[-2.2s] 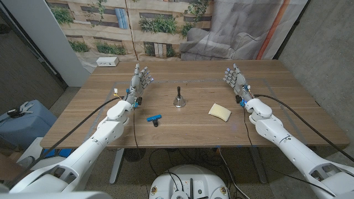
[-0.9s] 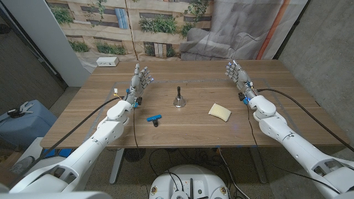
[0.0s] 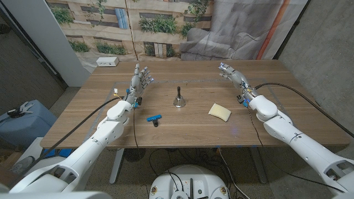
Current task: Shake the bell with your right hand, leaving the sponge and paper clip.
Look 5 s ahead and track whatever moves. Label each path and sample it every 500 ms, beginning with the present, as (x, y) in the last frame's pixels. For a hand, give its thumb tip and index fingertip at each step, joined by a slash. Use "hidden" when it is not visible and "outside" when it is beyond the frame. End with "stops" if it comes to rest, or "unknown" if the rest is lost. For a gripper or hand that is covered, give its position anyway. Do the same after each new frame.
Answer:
right robot hand: (219, 67)/(221, 64) (212, 73)/(215, 67) (206, 79)/(208, 70) (197, 84)/(200, 73) (189, 90)/(192, 76) (183, 94)/(185, 81) (179, 97)/(182, 84) (178, 97)/(181, 85) (177, 97)/(180, 87) stops

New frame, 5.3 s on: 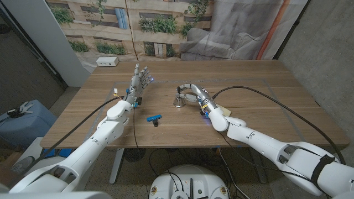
silver bell with black handle: (179, 99) (179, 99) (180, 99) (180, 99) (180, 98) (181, 94) (182, 91) (183, 88) (183, 87) stops
right robot hand: (176, 95)/(179, 90) (177, 95)/(179, 90) (177, 93)/(179, 89) (178, 92)/(180, 88) (179, 90)/(181, 86) (180, 87)/(182, 84) (182, 85)/(184, 81) (183, 83)/(184, 80) (182, 83)/(184, 78) stops

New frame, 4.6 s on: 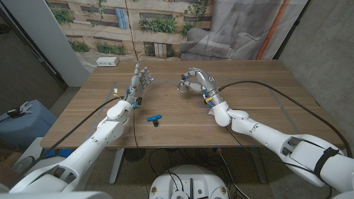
robot's right hand: (181, 80) (180, 80) (182, 77) (183, 73) (183, 79) (183, 80) (184, 80) (184, 80) (183, 77) stops

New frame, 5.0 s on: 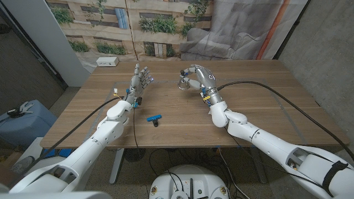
silver bell with black handle: (184, 82) (184, 83) (183, 84) (183, 86) (183, 88) (183, 89) (183, 89) (183, 89) (181, 89) (180, 89) (178, 89)
right robot hand: (182, 78)/(183, 73) (182, 77)/(184, 73) (182, 77)/(184, 73) (183, 78)/(185, 74) (183, 79)/(186, 76) (183, 79)/(186, 77) (183, 80)/(186, 77) (183, 80)/(186, 77) (181, 81)/(183, 78) (179, 82)/(181, 78) (177, 83)/(179, 79)

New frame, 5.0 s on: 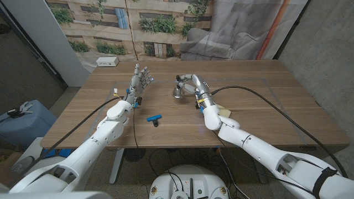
silver bell with black handle: (178, 89) (178, 91) (178, 93) (177, 95) stops
right robot hand: (177, 83)/(179, 79) (177, 85)/(178, 81) (176, 88)/(177, 84) (176, 90)/(176, 86) (175, 91)/(176, 87) (174, 91)/(177, 87) (174, 92)/(177, 87) (173, 93)/(177, 87) (173, 93)/(177, 85) (172, 93)/(177, 83) (173, 92)/(178, 81)

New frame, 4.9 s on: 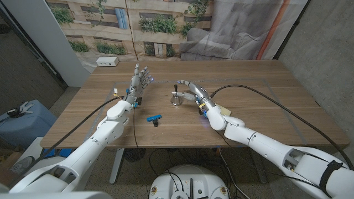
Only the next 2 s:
right robot hand: (172, 93)/(178, 82) (178, 87)/(182, 78) (187, 79)/(189, 74) (197, 73)/(198, 70) (205, 70)/(206, 67)

